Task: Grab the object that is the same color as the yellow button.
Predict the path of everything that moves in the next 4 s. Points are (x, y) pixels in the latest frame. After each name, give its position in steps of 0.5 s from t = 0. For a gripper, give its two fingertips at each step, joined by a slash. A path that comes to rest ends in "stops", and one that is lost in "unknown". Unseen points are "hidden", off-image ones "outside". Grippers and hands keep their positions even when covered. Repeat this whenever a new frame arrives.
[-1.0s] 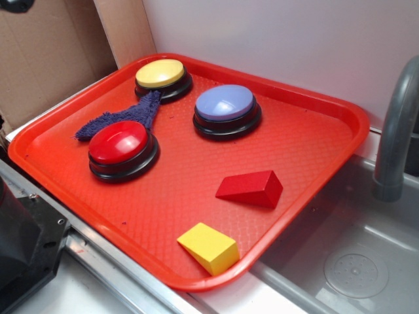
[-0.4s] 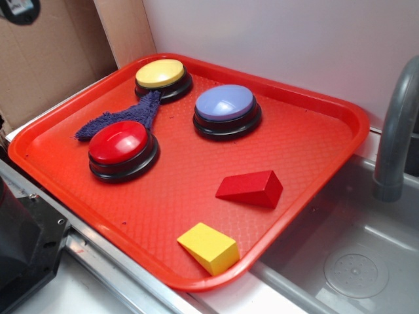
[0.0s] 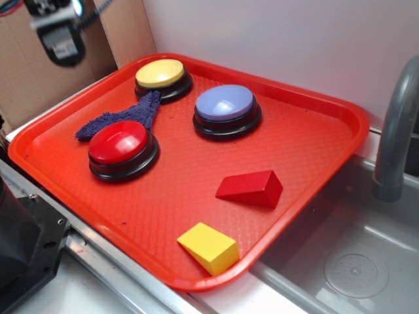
yellow wedge block: (210, 249) (210, 249) (210, 249) (210, 249) (220, 241) (231, 232) (223, 203) (185, 145) (147, 88)
robot's right gripper: (76, 23)/(80, 52) (162, 83)/(129, 120) (199, 145)/(141, 175) (222, 200)/(164, 230) (241, 230)/(184, 261) (264, 231)/(209, 262) (265, 230)/(225, 256) (240, 202)/(205, 231) (167, 84)/(154, 114)

